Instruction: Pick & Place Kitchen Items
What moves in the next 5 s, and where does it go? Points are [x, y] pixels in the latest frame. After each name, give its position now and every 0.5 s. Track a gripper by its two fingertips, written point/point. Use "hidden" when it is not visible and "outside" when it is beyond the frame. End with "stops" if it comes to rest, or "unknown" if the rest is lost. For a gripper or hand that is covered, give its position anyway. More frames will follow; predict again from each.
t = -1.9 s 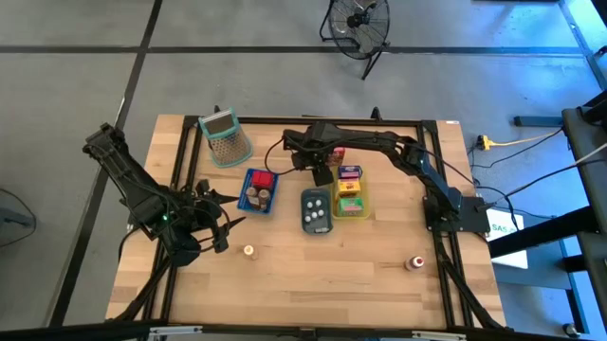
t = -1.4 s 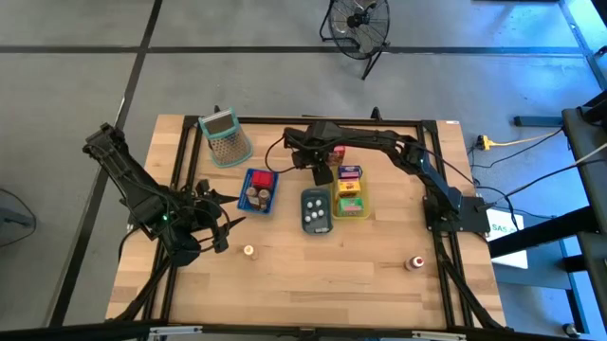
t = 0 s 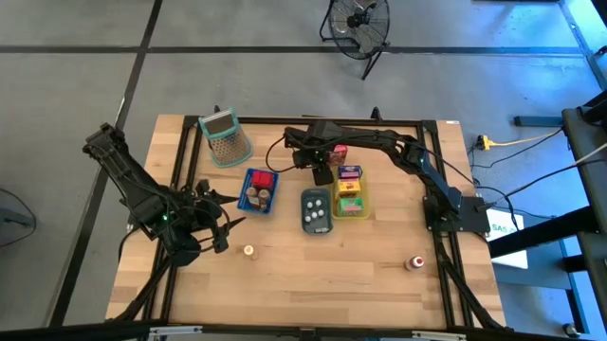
robot's right gripper: [320, 172]/[318, 160] [321, 175]/[318, 163] [320, 172]/[318, 163] [319, 170]/[318, 165] [319, 168]/[319, 164] [313, 163]/[313, 159] [311, 192]/[310, 189] [308, 195]/[306, 192] stops

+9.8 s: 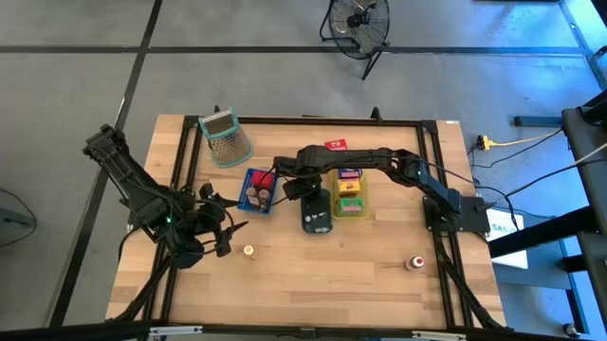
robot's left gripper: [242, 204]/[248, 222] [242, 204]/[248, 222] [242, 204]/[248, 222] [242, 204]/[248, 222] [243, 206]/[248, 223] [243, 206]/[248, 223] [243, 209]/[248, 226] [249, 209]/[255, 226] [255, 192]/[261, 209] [257, 176]/[263, 193] [261, 184]/[266, 202]
robot's right gripper: [310, 202]/[307, 195] [310, 202]/[307, 195] [310, 199]/[308, 192] [311, 197]/[308, 189] [315, 188]/[311, 180] [320, 165]/[318, 156] [351, 133]/[354, 122] [362, 106]/[367, 97] [345, 99]/[350, 90] [340, 109]/[343, 97] [346, 121]/[352, 99]

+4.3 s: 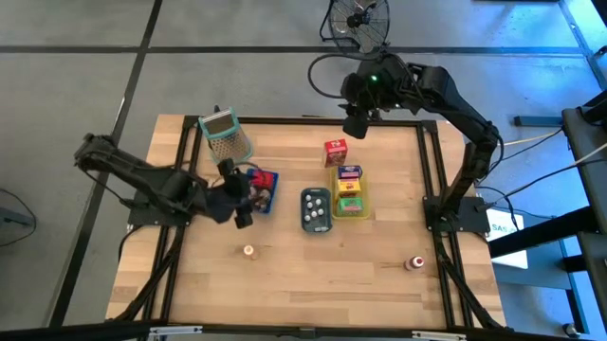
robot's right gripper: [339, 106]/[342, 96] [348, 122]/[353, 101] [343, 125]/[349, 103] [341, 126]/[342, 103] [336, 118]/[337, 94] [341, 122]/[340, 98] [337, 135]/[335, 114] [342, 149]/[338, 131] [339, 151]/[335, 133] [337, 152]/[333, 135] [338, 157]/[333, 140]

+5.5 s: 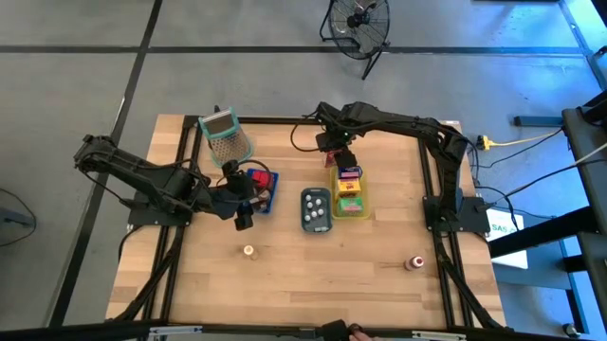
red carton: [335, 152] [336, 151] hidden hidden hidden hidden hidden hidden hidden hidden [343, 173]
robot's left gripper: [260, 183]/[265, 200] [260, 183]/[265, 200] [259, 183]/[263, 200] [258, 183]/[263, 200] [257, 184]/[261, 200] [250, 186]/[255, 203] stops
robot's right gripper: [336, 157]/[332, 142] [335, 153]/[333, 145] [343, 144]/[342, 136] [342, 146]/[340, 138] [343, 143]/[341, 134] [349, 151]/[348, 142] [347, 153]/[346, 144] [346, 162]/[345, 153] [345, 167]/[344, 158] [346, 171]/[345, 162] [344, 174]/[343, 166]

